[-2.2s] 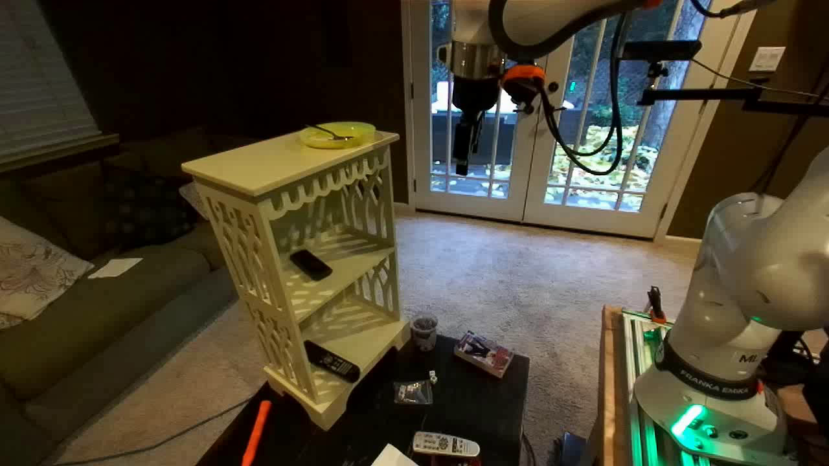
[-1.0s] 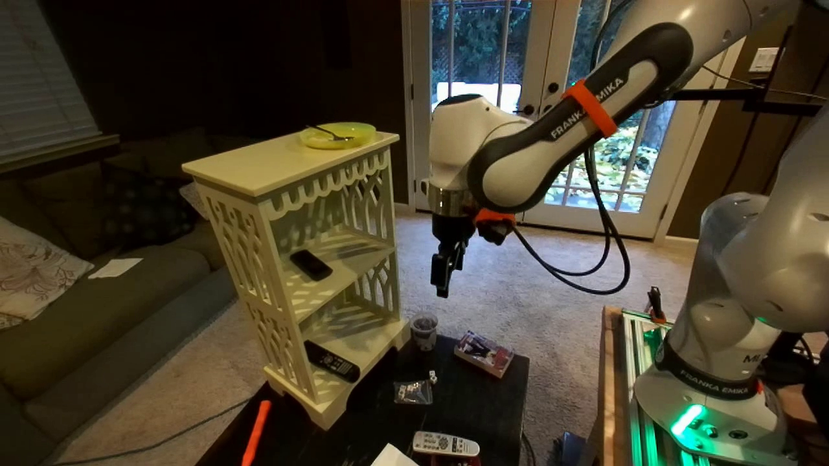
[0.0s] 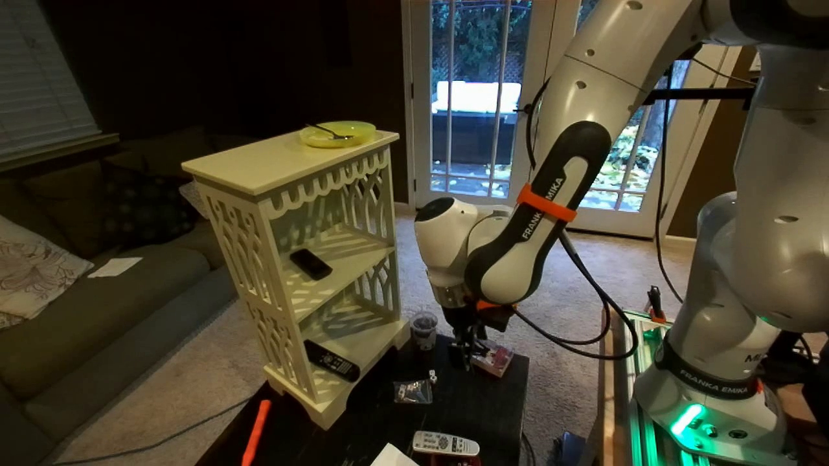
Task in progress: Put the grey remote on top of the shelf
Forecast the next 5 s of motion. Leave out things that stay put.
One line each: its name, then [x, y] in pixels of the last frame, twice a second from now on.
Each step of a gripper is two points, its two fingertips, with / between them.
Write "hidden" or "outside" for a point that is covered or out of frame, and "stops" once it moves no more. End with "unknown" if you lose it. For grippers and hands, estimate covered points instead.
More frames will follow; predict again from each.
gripper: [481, 339]/[469, 371] [468, 377]/[457, 409] [477, 418]/[467, 453] [485, 422]/[478, 457] [480, 431]/outside [468, 437]/outside [469, 418]/[464, 453] [469, 419]/[464, 455] [465, 419]/[460, 453] [467, 422]/[462, 454] [465, 428]/[461, 459]

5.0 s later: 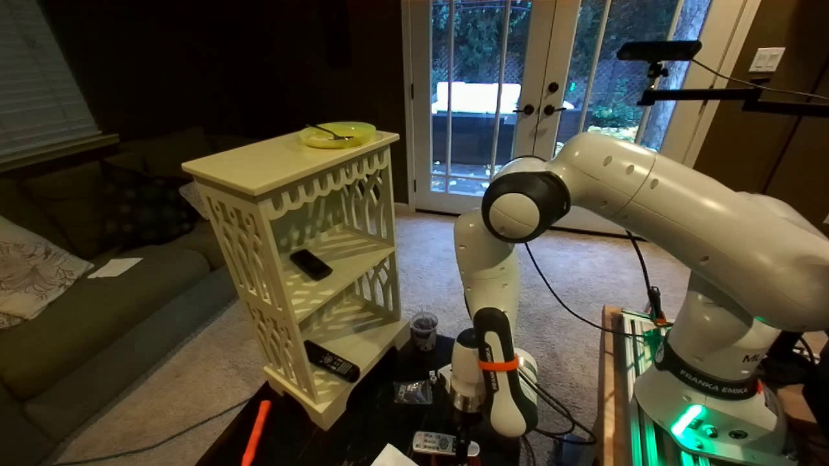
grey remote: [446, 444] [444, 442] [443, 439] [447, 422] [453, 395] [462, 379] [462, 349] [467, 300] [470, 253] [462, 213] [431, 171]
gripper: [465, 428]/[461, 459] [463, 437]/[460, 461] [463, 441]/[461, 457] [463, 426]/[462, 442] [472, 397]/[470, 412] [485, 376]/[484, 392] [481, 355]/[478, 369] [490, 304]/[487, 316] [493, 235]/[490, 246] [487, 222]/[484, 233] [463, 177]/[458, 186]

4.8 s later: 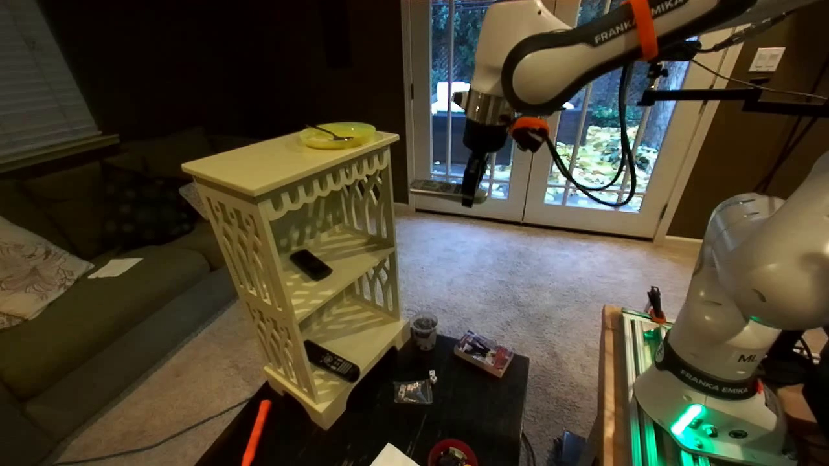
grey remote: [448, 192] [406, 141] [368, 117] [346, 114] [299, 119] [275, 120] [280, 129] [278, 133] [273, 146] [276, 151] [277, 151]
gripper: [472, 195]/[467, 205] [434, 150]/[428, 159] [392, 124]/[384, 133] [377, 127]/[366, 134] [330, 131]/[316, 135] [307, 134]/[291, 136] [312, 139]/[295, 145] [310, 136]/[293, 141] [299, 157]/[281, 162] [304, 149]/[277, 156] [306, 104]/[269, 114]

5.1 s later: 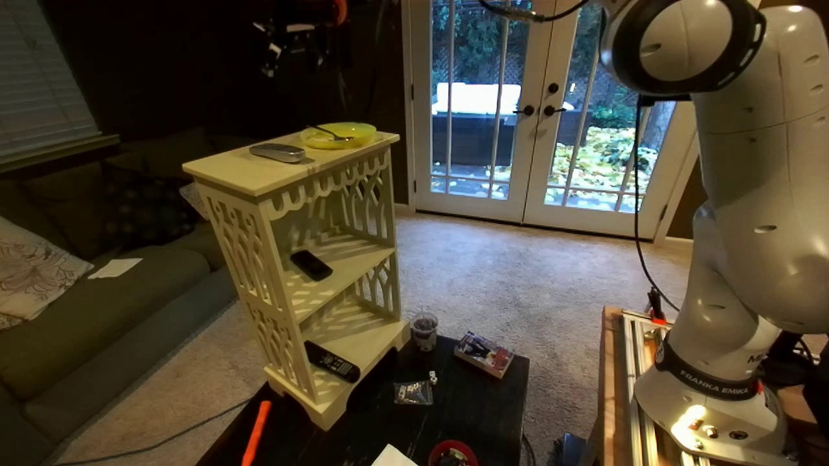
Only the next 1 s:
gripper: [312, 76]/[275, 86] [355, 15]/[325, 27] [403, 46]/[379, 62]

